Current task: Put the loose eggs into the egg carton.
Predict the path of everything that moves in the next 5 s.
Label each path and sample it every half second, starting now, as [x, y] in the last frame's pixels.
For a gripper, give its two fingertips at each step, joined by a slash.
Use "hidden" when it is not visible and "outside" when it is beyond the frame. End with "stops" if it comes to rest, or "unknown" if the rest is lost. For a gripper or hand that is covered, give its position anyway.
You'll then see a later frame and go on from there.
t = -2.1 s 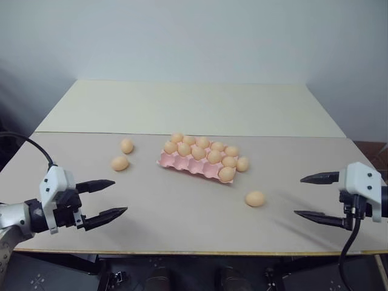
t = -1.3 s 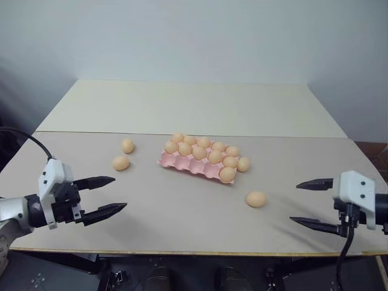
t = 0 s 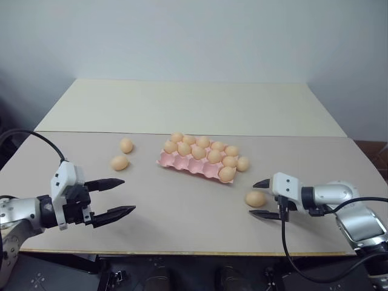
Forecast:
brown egg: [256, 199] [254, 197] [239, 183] [213, 161] [209, 169] [207, 169] [206, 169] [205, 168] [202, 168] stops
brown egg: [242, 164] [242, 164] hidden hidden [240, 163] [238, 162] [238, 162] [236, 162] [233, 161] [234, 161] [230, 155]
brown egg: [119, 162] [118, 163] [118, 163] [116, 164] [116, 164] [116, 164] [115, 164] [113, 165] [110, 166] stops
brown egg: [126, 145] [125, 146] [124, 146] [122, 146] [123, 146] [122, 147] [121, 147] [119, 147] [116, 148] stops
left gripper: [125, 181]/[136, 207] [124, 182]/[135, 208] [124, 182]/[135, 207] [125, 182]/[136, 207] [125, 183]/[138, 208] [124, 184]/[135, 210] [126, 181]/[137, 207] [128, 178]/[139, 204] [129, 175]/[141, 201] stops
right gripper: [253, 186]/[249, 212] [251, 189]/[248, 206] [236, 175]/[231, 190] [212, 153]/[205, 169] [227, 144]/[216, 167] [293, 167]/[284, 193] [274, 162]/[265, 185] [251, 155]/[241, 176] [240, 151]/[231, 171] [235, 153]/[227, 169] [230, 147]/[224, 162]

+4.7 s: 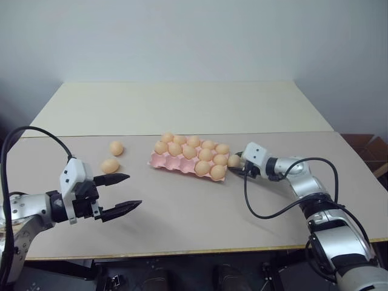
brown egg: [234, 162] [228, 151] [202, 150] [186, 160] [185, 164] [186, 163] [187, 163] [188, 163] stops
brown egg: [110, 166] [105, 168] [106, 167] [107, 167] [107, 166] [108, 166] [110, 165] [111, 165] [112, 164] [113, 164] [140, 156]
left gripper: [130, 176]/[142, 201] [131, 177]/[144, 202] [131, 178]/[144, 203] [130, 179]/[143, 203] [113, 177]/[129, 197] [84, 173]/[107, 187] [65, 165]/[92, 175] [83, 162]/[107, 170] [102, 159]/[122, 165] [112, 158]/[129, 163] [141, 150]/[156, 155]
right gripper: [234, 155]/[227, 168] [228, 142]/[221, 158] [201, 142]/[196, 159] [184, 143]/[177, 164] [202, 145]/[193, 170] [231, 151]/[223, 177] [256, 155]/[247, 182] [258, 155]/[248, 182] [259, 155]/[249, 181] [261, 156]/[250, 182] [264, 159]/[251, 183]

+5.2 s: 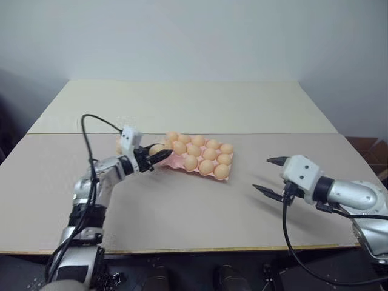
brown egg: [157, 151] [166, 153] [170, 158] [173, 161] [173, 161] [175, 161] stops
brown egg: [121, 145] [119, 146] [118, 147] [119, 147] [119, 147] [121, 147] [121, 147] [127, 147] [142, 149] [158, 150] [163, 151]
left gripper: [159, 144]/[173, 150] [144, 143]/[161, 150] [120, 144]/[140, 152] [94, 152]/[117, 157] [89, 152]/[113, 155] [100, 141]/[123, 142] [111, 143]/[132, 143] [120, 146]/[139, 148] [137, 145]/[153, 150] [153, 145]/[167, 152] [148, 148]/[161, 159]
right gripper: [266, 160]/[252, 184] [268, 160]/[253, 183] [268, 160]/[252, 183] [264, 161]/[249, 184] [262, 161]/[247, 184] [263, 159]/[248, 182] [265, 159]/[250, 182] [267, 160]/[252, 183] [269, 162]/[253, 185] [270, 165]/[254, 187] [272, 165]/[255, 188]

